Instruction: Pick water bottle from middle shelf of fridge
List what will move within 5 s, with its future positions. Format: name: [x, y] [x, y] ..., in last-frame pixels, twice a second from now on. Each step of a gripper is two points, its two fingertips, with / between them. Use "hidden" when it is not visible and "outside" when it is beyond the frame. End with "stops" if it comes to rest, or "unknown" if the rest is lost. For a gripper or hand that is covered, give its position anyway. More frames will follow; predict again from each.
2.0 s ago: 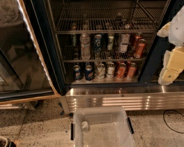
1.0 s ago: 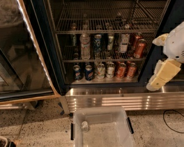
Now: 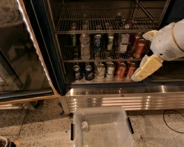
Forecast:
robot gripper: [133, 79]/[143, 36] [124, 78]/[142, 38] [112, 77]/[136, 44] [108, 67]/[137, 37] [101, 66]/[129, 38] [93, 65]/[120, 41] [85, 63]/[115, 44] [84, 59]/[115, 41] [79, 56]/[111, 40] [73, 54]/[106, 39] [67, 51]/[99, 38]

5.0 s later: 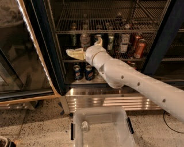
robot gripper: [67, 51]/[99, 38] [67, 51]/[99, 39] [68, 51]/[99, 40] [68, 51]/[99, 41] [68, 51]/[99, 42] [67, 50]/[98, 41] [65, 48]/[95, 39] [66, 46]/[96, 38] [68, 45]/[95, 39] [71, 45]/[93, 41] [74, 44]/[92, 42]

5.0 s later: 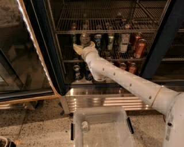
robot gripper: [74, 44]/[92, 42] [75, 44]/[94, 42] [75, 44]/[95, 41] [75, 44]/[96, 41] [75, 43]/[95, 41] [75, 43]/[95, 41] [77, 42]/[92, 40] [79, 42]/[91, 41] [80, 42]/[91, 41] [81, 42]/[92, 42] [81, 42]/[93, 42]

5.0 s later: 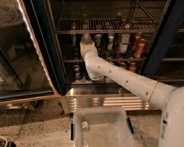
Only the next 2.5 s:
clear plastic water bottle: [87, 47] [87, 47] [86, 48] [86, 49] [85, 50] [89, 51]
robot gripper: [81, 42]/[93, 42] [81, 43]/[93, 43] [80, 44]/[92, 43] [80, 45]/[92, 44] [80, 46]/[92, 46] [83, 47]/[95, 47]

